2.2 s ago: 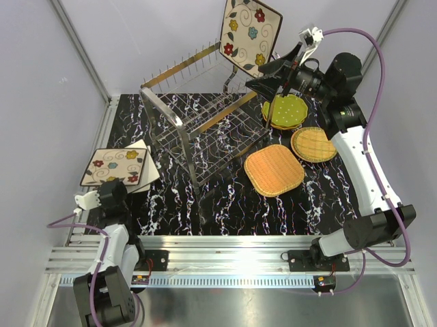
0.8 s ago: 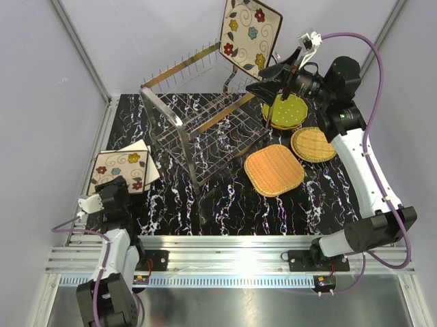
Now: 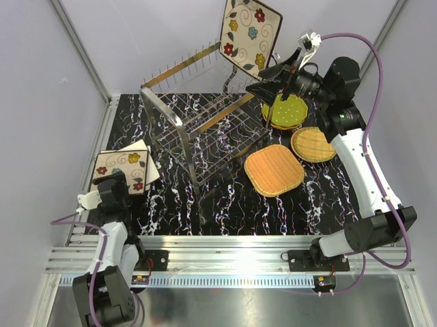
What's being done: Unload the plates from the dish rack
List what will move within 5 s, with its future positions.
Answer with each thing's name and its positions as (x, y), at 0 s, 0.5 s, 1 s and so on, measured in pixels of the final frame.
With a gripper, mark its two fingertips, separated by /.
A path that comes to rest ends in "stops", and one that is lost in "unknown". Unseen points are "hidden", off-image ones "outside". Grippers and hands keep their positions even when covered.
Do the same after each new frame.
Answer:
robot's left gripper: (123, 192)/(119, 173) (125, 191)/(121, 170) (127, 190)/(125, 168) (131, 203)/(132, 180) (128, 198)/(131, 175) (118, 179)/(126, 157) (119, 160)/(133, 145) (117, 152)/(134, 140) stops
robot's right gripper: (247, 87)/(259, 73) (248, 86)/(259, 73) (248, 86)/(260, 73) (248, 87)/(260, 74) (249, 87)/(260, 74) (251, 82)/(265, 67) (265, 54)/(285, 48) (268, 44)/(286, 47) (266, 41)/(281, 41) (257, 42)/(271, 39) (258, 43)/(267, 40)

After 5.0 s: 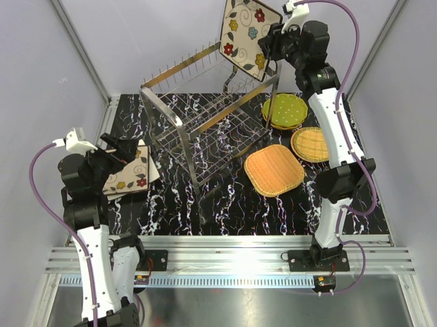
square cream floral plate: (249, 35) (247, 35) (247, 35) (248, 34) (250, 27) (251, 24) (251, 21) (250, 20) (232, 28) (214, 36) (197, 44)
robot's left gripper: (119, 151)/(136, 140) (118, 151)/(136, 139) (118, 150)/(135, 138) (117, 149)/(135, 137) (117, 148)/(135, 136) (116, 143)/(134, 133) (119, 139)/(134, 127) (129, 118)/(135, 109) (164, 101)/(168, 95) (176, 90)/(183, 82) (177, 86)/(183, 77)
robot's right gripper: (258, 42)/(268, 39) (257, 43)/(261, 42) (257, 42)/(260, 41) (259, 40)/(262, 39) (262, 32)/(265, 31) (263, 29)/(267, 28) (267, 24)/(271, 24) (261, 26)/(264, 27) (251, 33)/(253, 35) (226, 45)/(227, 48) (214, 52)/(215, 54)

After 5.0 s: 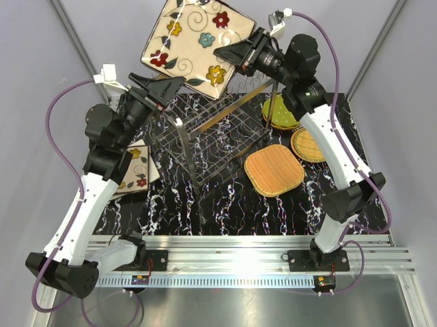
square cream floral plate: (198, 44) (187, 50) (177, 57) (168, 66) (152, 69) (132, 75) (111, 79) (97, 89) (85, 101) (73, 113) (88, 140)
robot's left gripper: (177, 86)/(183, 77) (177, 81)/(180, 76) (173, 81)/(173, 81) (163, 92)/(163, 91) (149, 96)/(150, 95) (133, 102)/(133, 101) (114, 104)/(115, 103) (91, 112)/(92, 111) (80, 122)/(81, 121) (81, 131)/(82, 129) (99, 162)/(99, 160)
robot's right gripper: (215, 51)/(216, 53) (199, 65)/(200, 67) (196, 68)/(197, 69) (188, 75)/(195, 77) (194, 79)/(201, 76) (204, 86)/(212, 70) (207, 88)/(218, 70) (218, 83)/(230, 68) (224, 79)/(237, 65) (230, 78)/(244, 64) (239, 78)/(253, 65)

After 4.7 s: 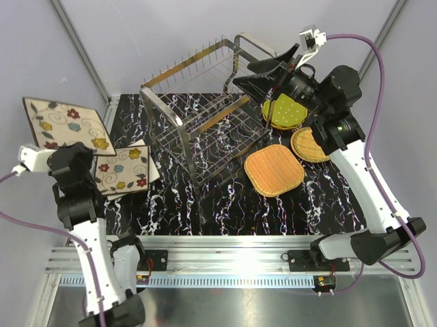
square cream floral plate: (69, 127) (106, 152) (109, 155) (116, 166) (118, 167) (120, 170) (121, 173) stops
robot's left gripper: (78, 145)/(78, 143) (109, 165)/(109, 163) (112, 167)/(112, 166) (119, 177)/(119, 175) (122, 179)/(121, 175) (124, 188)/(121, 171) (123, 193)/(122, 172) (122, 199)/(124, 176) (118, 183)/(124, 160) (111, 147)/(127, 131) (87, 143)/(114, 133)
robot's right gripper: (235, 78)/(249, 64) (241, 79)/(255, 65) (245, 79)/(260, 67) (245, 80)/(260, 68) (245, 81)/(260, 69) (246, 83)/(261, 71) (246, 84)/(261, 73) (246, 85)/(260, 74) (252, 92)/(271, 82) (286, 95)/(313, 92) (304, 103)/(332, 104)

